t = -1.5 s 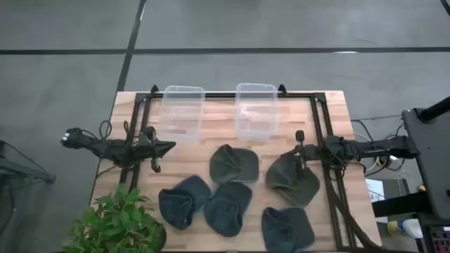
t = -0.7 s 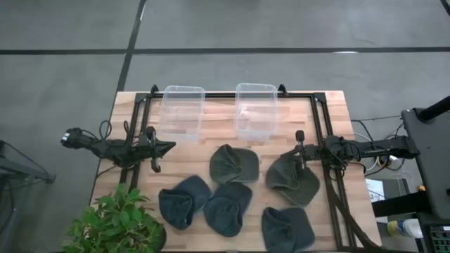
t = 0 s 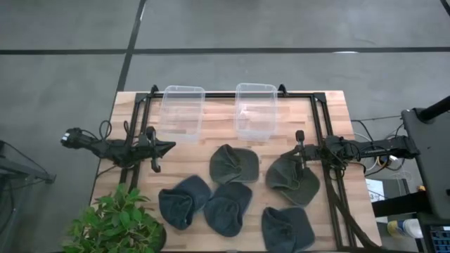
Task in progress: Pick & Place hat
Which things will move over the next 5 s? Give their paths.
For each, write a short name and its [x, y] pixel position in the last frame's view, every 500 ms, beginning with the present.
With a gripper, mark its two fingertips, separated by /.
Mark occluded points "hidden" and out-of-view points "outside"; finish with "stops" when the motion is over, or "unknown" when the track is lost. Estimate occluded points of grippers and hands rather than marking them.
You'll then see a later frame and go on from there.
dark green cap: [292, 180] [292, 180] [292, 180] [292, 180] [292, 180] [292, 180] [293, 180] [293, 180] [295, 180] [293, 170] [284, 154]
robot's right gripper: [280, 157]/[280, 157] [281, 156]/[281, 156] [284, 143]/[284, 143] [282, 145]/[282, 143] [295, 161]/[299, 155] [306, 173]/[311, 167] [307, 174]/[312, 168] [303, 174]/[307, 169] [307, 172]/[307, 171] [309, 164]/[309, 163] [303, 156]/[303, 156]

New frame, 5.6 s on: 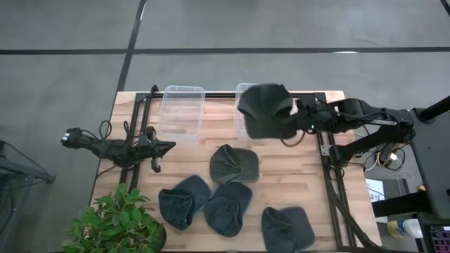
dark green cap: [266, 111] [259, 89] [252, 95] [250, 103] [250, 108] [250, 110] stops
robot's right gripper: [284, 117]/[285, 117] [276, 96]/[276, 96] [265, 103]/[265, 103] [263, 107]/[265, 106] [260, 107]/[269, 104] [260, 115]/[267, 108] [253, 149]/[257, 141] [255, 166]/[259, 157] [259, 164]/[265, 156] [256, 158]/[262, 152] [252, 157]/[257, 150]

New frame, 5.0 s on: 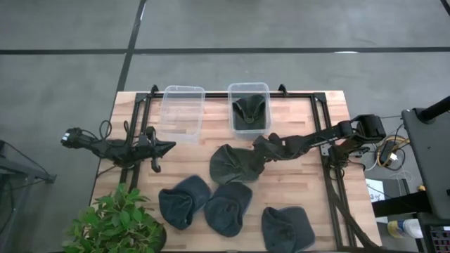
dark green cap: [234, 164] [232, 162] [230, 164] [228, 159] [227, 151] [239, 119] [254, 98] [250, 103] [249, 108] stops
robot's right gripper: [252, 157]/[257, 150] [251, 160]/[256, 154] [251, 157]/[251, 157] [250, 155]/[250, 155] [254, 149]/[254, 149] [267, 125]/[267, 125] [277, 112]/[277, 112] [271, 115]/[271, 115] [262, 121]/[267, 120] [259, 115]/[267, 113] [257, 121]/[264, 117]

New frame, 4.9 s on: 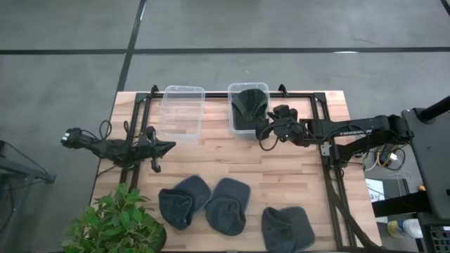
navy blue cap: [287, 230] [287, 230] [287, 230] [287, 230] [287, 230] [287, 230] [287, 230] [287, 230] [287, 230] [278, 218] [259, 177]
robot's right gripper: [258, 117]/[266, 114] [255, 147]/[259, 141] [258, 168]/[260, 162] [266, 190]/[266, 183] [275, 197]/[275, 190] [290, 202]/[290, 197] [292, 208]/[292, 202] [291, 209]/[290, 203] [289, 215]/[289, 211] [288, 204]/[288, 204] [277, 165]/[277, 165]

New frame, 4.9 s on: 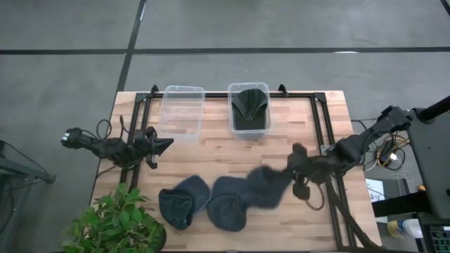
navy blue cap: [263, 188] [245, 135] [211, 112] [178, 103] [174, 102] [171, 101] [172, 102] [173, 93] [173, 95] [172, 99] [173, 101]
robot's left gripper: [173, 140]/[173, 140] [170, 135]/[171, 138] [168, 133]/[169, 137] [166, 128]/[166, 132] [164, 125]/[165, 129] [162, 122]/[164, 126] [171, 121]/[172, 125] [175, 126]/[176, 129] [171, 121]/[173, 125] [170, 120]/[172, 124] [170, 120]/[171, 120]
robot's right gripper: [278, 175]/[278, 175] [270, 136]/[270, 135] [235, 114]/[236, 114] [205, 107]/[206, 107] [198, 103]/[198, 103] [197, 103]/[197, 103] [197, 102]/[197, 102] [200, 97]/[200, 97] [200, 99]/[200, 99] [198, 102]/[198, 102] [197, 107]/[197, 107]

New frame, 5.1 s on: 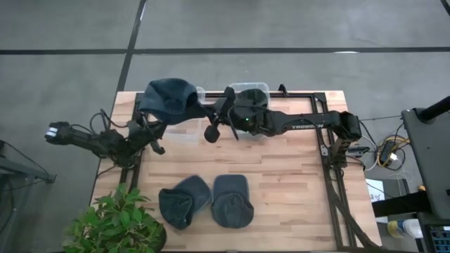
navy blue cap: [173, 101] [176, 102] [162, 96] [172, 105] [186, 109] [185, 105] [187, 106] [188, 108] [190, 114] stops
clear plastic bin: [181, 115] [181, 115] [181, 115] [181, 115] [181, 115] [182, 115] [188, 115] stops
robot's left gripper: [171, 120]/[171, 121] [166, 117]/[166, 117] [156, 112]/[156, 113] [165, 121]/[165, 121] [172, 119]/[172, 119] [166, 107]/[166, 107] [175, 111]/[175, 111] [174, 115]/[175, 115] [172, 112]/[177, 114] [177, 110]/[182, 112] [186, 116]/[190, 120]
robot's right gripper: [198, 109]/[198, 109] [209, 116]/[213, 107] [221, 125]/[225, 112] [228, 136]/[231, 124] [228, 139]/[231, 127] [228, 140]/[231, 128] [229, 140]/[231, 128] [229, 140]/[231, 129] [230, 140]/[232, 129] [239, 151]/[240, 140] [252, 172]/[253, 161]

